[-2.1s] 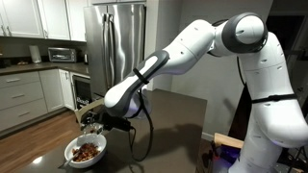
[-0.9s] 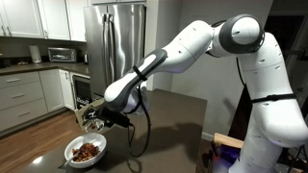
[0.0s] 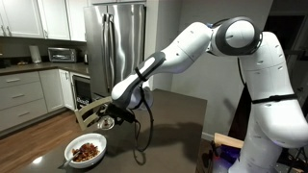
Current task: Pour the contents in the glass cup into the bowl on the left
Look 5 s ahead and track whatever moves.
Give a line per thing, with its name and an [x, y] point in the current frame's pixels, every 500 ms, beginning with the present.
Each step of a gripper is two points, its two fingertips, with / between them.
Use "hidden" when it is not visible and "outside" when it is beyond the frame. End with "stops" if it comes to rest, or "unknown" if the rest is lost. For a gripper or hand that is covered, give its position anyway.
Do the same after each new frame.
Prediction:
clear glass cup: [106, 123] [106, 123] [107, 123] [106, 122] [107, 121] [109, 121] [110, 119] [112, 116] [114, 112] [116, 114] [119, 116]
gripper: [110, 127]/[98, 122] [110, 126]/[98, 121] [112, 129]/[100, 123] [110, 128]/[99, 121] [110, 128]/[99, 121] [113, 128]/[102, 121] [112, 128]/[102, 120] [113, 124]/[104, 116] [114, 120]/[106, 111] [116, 122]/[109, 114] [118, 122]/[111, 115]

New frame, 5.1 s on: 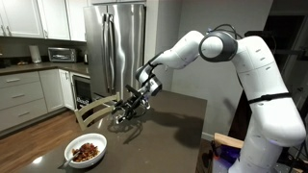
gripper: [118, 122]/[111, 115] [118, 123]/[112, 117] [118, 125]/[113, 119] [119, 125]/[113, 119] [120, 125]/[114, 118] [120, 123]/[114, 116] [119, 121]/[114, 114] [120, 122]/[114, 115] [122, 121]/[116, 114] [125, 117]/[118, 110] [127, 112]/[120, 106]

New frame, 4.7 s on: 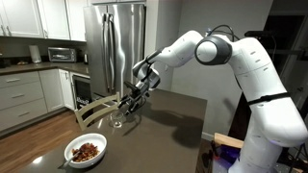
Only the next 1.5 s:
gripper: [126, 115]/[119, 108] [128, 109]/[121, 102] [127, 100]/[118, 92] [129, 98]/[118, 90]

